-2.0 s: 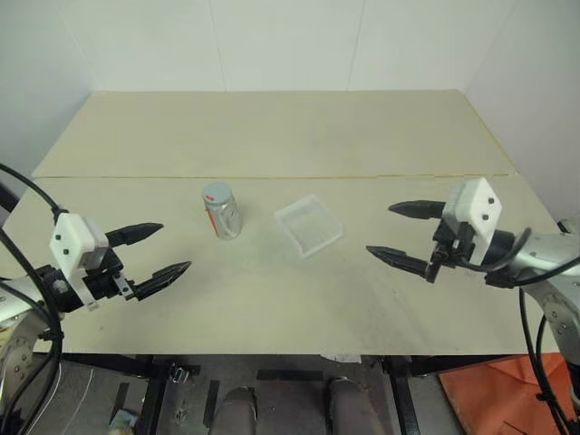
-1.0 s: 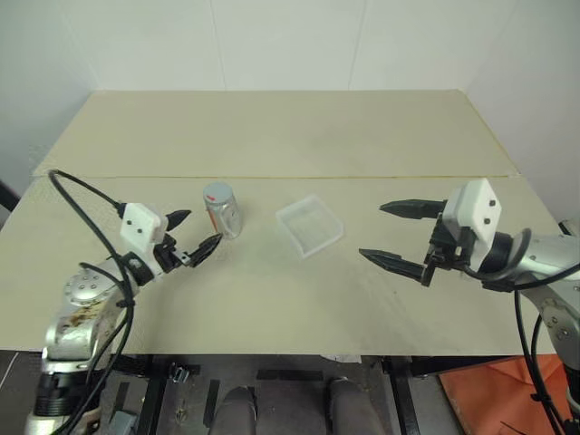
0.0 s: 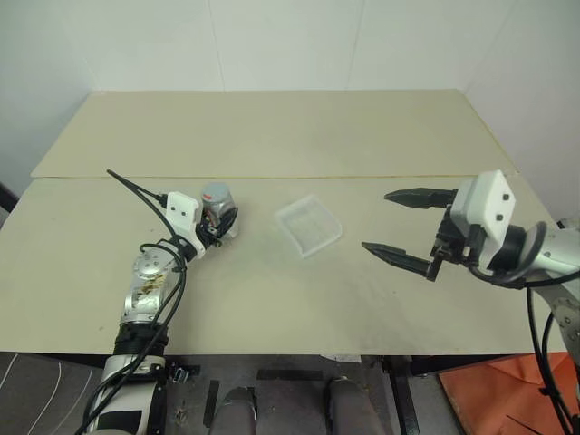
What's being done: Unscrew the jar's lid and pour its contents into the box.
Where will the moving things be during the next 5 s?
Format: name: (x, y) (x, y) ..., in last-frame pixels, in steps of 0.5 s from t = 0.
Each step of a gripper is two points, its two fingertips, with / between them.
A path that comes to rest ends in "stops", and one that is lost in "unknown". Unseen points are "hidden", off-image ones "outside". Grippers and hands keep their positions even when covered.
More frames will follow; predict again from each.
silver jar: (222, 214) (232, 183) (284, 198) (287, 204) (284, 207) (274, 228) (269, 218) (281, 208) (276, 206) (260, 206) (271, 205)
grey lid with red mark: (216, 194) (226, 159) (281, 169) (285, 177) (282, 179) (273, 201) (266, 191) (278, 182) (274, 180) (257, 179) (268, 179)
left gripper: (214, 198)/(237, 208) (227, 169)/(252, 181) (288, 182)/(295, 208) (295, 188)/(304, 213) (292, 190)/(301, 215) (284, 210)/(292, 240) (278, 200)/(286, 228) (290, 193)/(297, 217) (285, 191)/(292, 216) (270, 189)/(278, 215) (281, 189)/(289, 214)
right gripper: (383, 197)/(361, 243) (370, 175)/(345, 225) (300, 152)/(275, 194) (295, 150)/(266, 187) (283, 159)/(266, 188) (266, 180)/(272, 221) (299, 164)/(289, 208) (287, 152)/(259, 193) (280, 152)/(252, 189) (295, 150)/(270, 188) (295, 133)/(268, 174)

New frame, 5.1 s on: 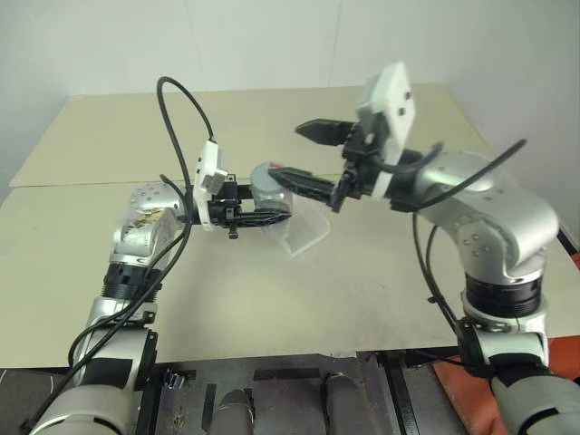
silver jar: (273, 205) (279, 203) (273, 203) (267, 205) (264, 206) (269, 206) (271, 206) (270, 206) (269, 207) (267, 216) (259, 224)
grey lid with red mark: (270, 179) (276, 176) (270, 176) (263, 177) (260, 178) (266, 178) (268, 179) (267, 179) (266, 180) (271, 178) (295, 175)
left gripper: (283, 189)/(292, 214) (287, 188)/(295, 213) (282, 188)/(290, 214) (276, 189)/(285, 214) (274, 190)/(283, 215) (278, 190)/(287, 215) (280, 190)/(288, 216) (279, 190)/(287, 216) (278, 191)/(286, 217) (276, 201)/(283, 228) (268, 211)/(276, 238)
right gripper: (295, 130)/(267, 171) (273, 145)/(246, 185) (285, 147)/(258, 185) (301, 147)/(274, 185) (307, 147)/(282, 185) (283, 150)/(259, 193) (268, 152)/(244, 195) (269, 153)/(245, 194) (266, 158)/(246, 194) (267, 160)/(253, 192) (288, 157)/(278, 189)

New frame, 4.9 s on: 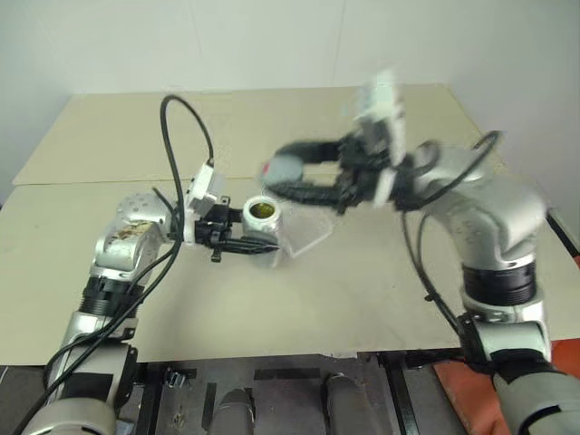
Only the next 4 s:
silver jar: (264, 232) (242, 193) (238, 165) (272, 154) (298, 152) (274, 143) (242, 150) (240, 194) (241, 205)
grey lid with red mark: (283, 171) (344, 191) (385, 220) (391, 233) (396, 242) (394, 241) (391, 239) (386, 237) (385, 237)
left gripper: (273, 218)/(279, 247) (248, 180)/(261, 203) (242, 153)/(258, 170) (280, 144)/(291, 153) (311, 149)/(317, 149) (287, 144)/(287, 129) (234, 140)/(256, 156) (229, 182)/(258, 197) (225, 193)/(264, 216)
right gripper: (275, 152)/(266, 187) (341, 178)/(327, 197) (381, 208)/(365, 219) (375, 204)/(356, 225) (367, 202)/(348, 229) (368, 199)/(348, 227) (370, 196)/(349, 223) stops

